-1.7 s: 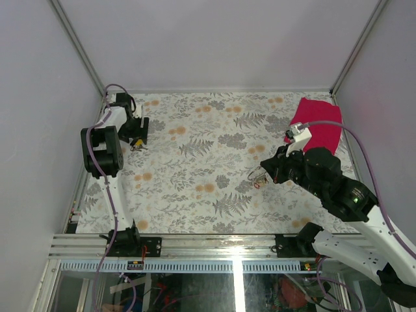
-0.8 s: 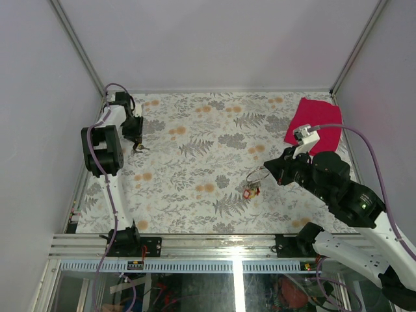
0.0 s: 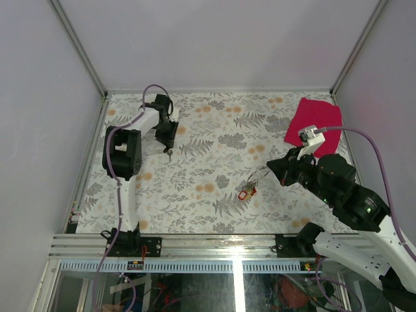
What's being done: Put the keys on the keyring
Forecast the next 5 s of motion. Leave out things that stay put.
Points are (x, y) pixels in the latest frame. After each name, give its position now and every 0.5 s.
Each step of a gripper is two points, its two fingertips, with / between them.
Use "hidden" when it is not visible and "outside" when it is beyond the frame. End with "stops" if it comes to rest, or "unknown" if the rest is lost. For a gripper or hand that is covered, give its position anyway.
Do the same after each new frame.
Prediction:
large keyring with tagged keys: (254, 183) (261, 180) (276, 179) (274, 182) (262, 178) (244, 166) (234, 166) (233, 166) (235, 168) stops
key with yellow tag: (169, 151) (203, 169) (226, 191) (231, 194) stops
key with black tag: (167, 150) (201, 168) (227, 190) (232, 193) stops
robot's left gripper: (167, 145)/(171, 146) (204, 161)/(207, 162) (234, 186)/(237, 189) (232, 162)/(241, 169) (209, 130)/(226, 140) (203, 126)/(220, 145) (229, 132)/(240, 159) (235, 139)/(244, 158) (235, 140)/(242, 154) (238, 146)/(242, 155) (240, 148)/(243, 156)
robot's right gripper: (268, 161)/(268, 161) (271, 160)/(271, 160) (282, 161)/(282, 161) (289, 162)/(289, 162) (267, 162)/(267, 162) (244, 152)/(244, 152) (242, 143)/(242, 143) (243, 144)/(243, 144) (242, 147)/(242, 147) stops

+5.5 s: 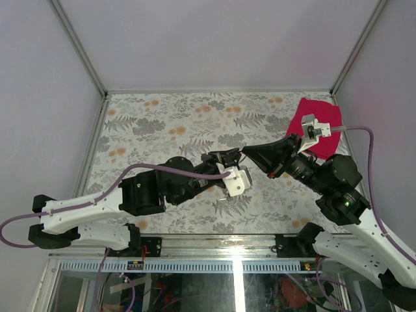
robot's right gripper: (244, 147)/(244, 147) (244, 147)/(244, 147) (245, 149)/(247, 144) (245, 150)/(249, 144) (242, 150)/(244, 147) (242, 150)/(242, 150) (242, 150)/(242, 150) (242, 150)/(242, 150) (249, 151)/(252, 145) (252, 149)/(257, 144) (265, 143)/(272, 141)

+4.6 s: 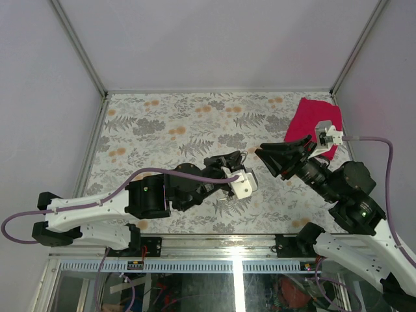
large keyring with tagged keys: (235, 170) (234, 170) (226, 169) (222, 169) (221, 169) (220, 169) (221, 170) (221, 170) (221, 170) (223, 171) (225, 172)
key with black tag: (232, 193) (232, 193) (232, 193) (232, 193) (232, 193) (232, 193) (232, 193) (232, 193) hidden hidden (254, 167)
robot's left gripper: (241, 153)/(242, 155) (239, 152)/(240, 154) (232, 151)/(233, 153) (227, 151)/(227, 153) (224, 151)/(225, 152) (223, 151)/(224, 153) (224, 152)/(225, 154) (224, 152)/(225, 154) (224, 153)/(225, 154) (225, 153)/(226, 155) (228, 157)/(229, 159)
robot's right gripper: (255, 148)/(260, 143) (259, 151)/(267, 149) (238, 184)/(245, 182) (228, 192)/(234, 189) (224, 193)/(228, 189) (226, 191)/(227, 190) (227, 192)/(228, 191) (228, 192)/(228, 192) (237, 172)/(237, 172) (246, 162)/(246, 162) (254, 157)/(254, 157)

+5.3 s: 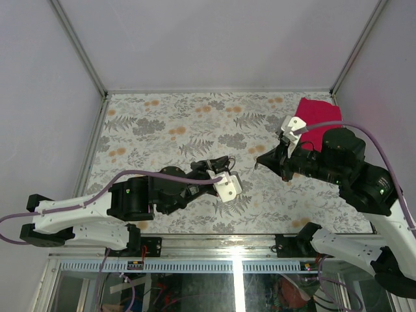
large keyring with tagged keys: (227, 173) (225, 172) (220, 167) (221, 169) (228, 179) (226, 183) (225, 185) (225, 186) (227, 186) stops
key with black tag: (256, 165) (252, 165) (255, 157) (255, 159) (250, 164) (244, 161) (235, 161) (230, 166) (233, 170) (236, 174) (237, 177)
robot's left gripper: (229, 159)/(230, 161) (226, 158)/(227, 160) (220, 149)/(221, 150) (225, 151)/(226, 153) (234, 167)/(234, 169) (230, 170)/(231, 172) (227, 172)/(228, 174) (228, 173)/(228, 175) (231, 174)/(232, 176) (234, 175)/(234, 177) (234, 177)/(234, 179)
robot's right gripper: (256, 158)/(256, 158) (254, 158)/(254, 158) (259, 147)/(259, 147) (256, 152)/(256, 152) (253, 158)/(253, 158) (241, 151)/(241, 151) (235, 154)/(235, 154) (231, 160)/(231, 160) (233, 165)/(233, 165) (236, 169)/(236, 169) (236, 172)/(236, 172)

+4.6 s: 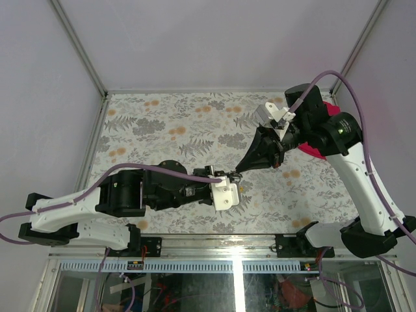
key with black tag: (237, 175) (238, 177) (239, 178) (241, 182) (244, 180) (252, 165) (257, 138) (261, 151) (258, 185) stops
robot's left gripper: (234, 176)/(235, 178) (234, 177)/(234, 179) (234, 177)/(234, 180) (234, 178)/(234, 180) (233, 174)/(233, 177) (231, 171)/(231, 173) stops
robot's right gripper: (236, 170)/(236, 170) (236, 172)/(236, 172) (237, 174)/(237, 174) (237, 180)/(237, 180) (245, 175)/(245, 175) (253, 157)/(253, 157) (255, 123)/(255, 123) (264, 143)/(264, 143) (259, 188)/(259, 188) (252, 170)/(260, 168) (250, 155)/(256, 148)

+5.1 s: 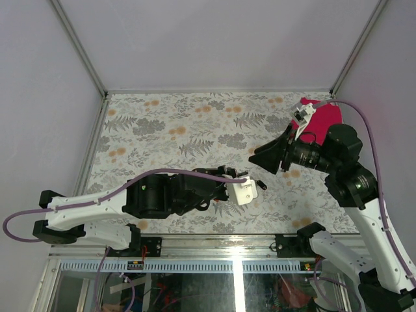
large keyring with tagged keys: (225, 185) (229, 185) (229, 185) (229, 184) (229, 181) (229, 179) (229, 177) (229, 177) stops
robot's left gripper: (231, 169)/(231, 171) (234, 170)/(235, 172) (235, 170)/(236, 172) (234, 169)/(235, 171) (233, 164)/(234, 166) (234, 162)/(235, 164) (233, 161)/(234, 163) (233, 161)/(234, 163) (233, 160)/(233, 162) (231, 161)/(232, 163) (229, 160)/(230, 161)
robot's right gripper: (249, 157)/(254, 150) (242, 169)/(245, 163) (237, 170)/(239, 167) (237, 167)/(237, 167) (236, 163)/(236, 163) (238, 162)/(240, 159) (247, 155)/(252, 151) (252, 160)/(261, 158) (259, 179)/(268, 178) (254, 182)/(263, 179) (253, 178)/(260, 176)

